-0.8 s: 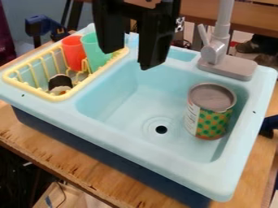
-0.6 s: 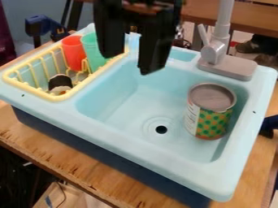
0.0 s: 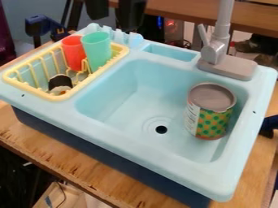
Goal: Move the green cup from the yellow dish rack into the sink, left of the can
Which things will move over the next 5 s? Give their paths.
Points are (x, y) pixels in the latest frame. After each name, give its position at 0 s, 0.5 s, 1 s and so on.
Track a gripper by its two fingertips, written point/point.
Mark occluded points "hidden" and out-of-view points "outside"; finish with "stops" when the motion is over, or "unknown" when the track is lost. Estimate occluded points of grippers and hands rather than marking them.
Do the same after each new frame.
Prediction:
green plastic cup: (98, 53) (98, 53) (98, 53) (97, 54) (100, 50) (106, 41) (113, 33) (129, 62) (137, 90) (141, 102) (140, 102)
black robot gripper: (98, 17)/(130, 30) (83, 19)/(105, 28) (89, 28)/(107, 38) (95, 38)/(109, 48) (102, 40)/(112, 49) (108, 32)/(116, 39) (114, 23)/(121, 29) (130, 53)/(136, 59) (138, 83)/(144, 89) (141, 94)/(152, 104) (132, 82)/(149, 97)

